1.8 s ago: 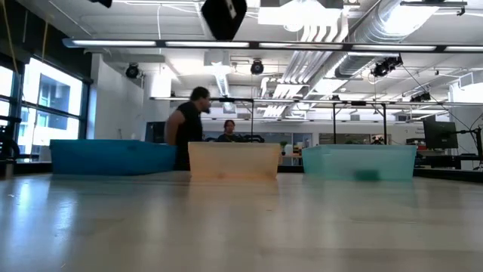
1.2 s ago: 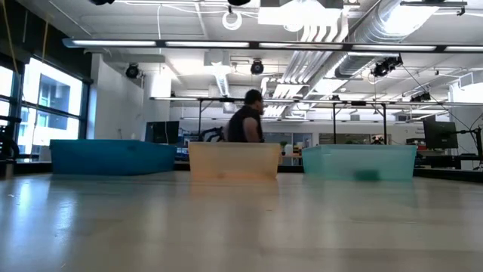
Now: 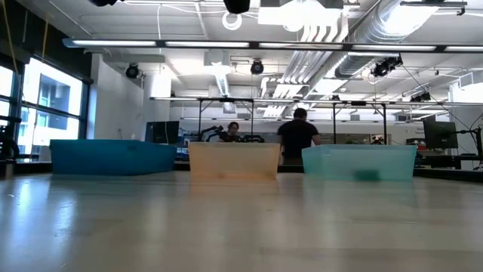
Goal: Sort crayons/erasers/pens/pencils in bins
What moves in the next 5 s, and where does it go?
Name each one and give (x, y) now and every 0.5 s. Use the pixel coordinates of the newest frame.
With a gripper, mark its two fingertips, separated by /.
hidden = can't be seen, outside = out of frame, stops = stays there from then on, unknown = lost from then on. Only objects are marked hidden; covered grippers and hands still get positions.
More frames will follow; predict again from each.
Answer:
robot's left gripper: outside outside outside outside outside outside outside outside (102, 8)/outside (99, 30)/(93, 21) (105, 37)/(105, 37)

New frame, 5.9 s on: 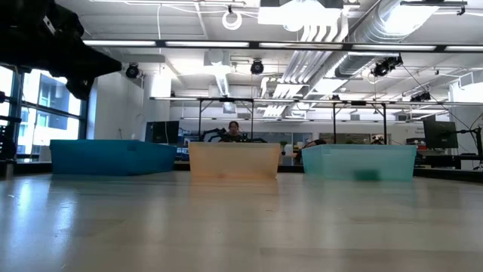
robot's left gripper: (121, 65)/(121, 65) (124, 75)/(124, 75) (126, 69)/(126, 69) (127, 70)/(127, 70) (127, 71)/(127, 71) (127, 78)/(127, 78) (126, 83)/(126, 83) (130, 71)/(130, 71) stops
robot's right gripper: outside outside outside/(399, 3) (409, 30)/(401, 40) (403, 46)/(403, 47) (399, 68)/(399, 68) (393, 73)/(393, 73) stops

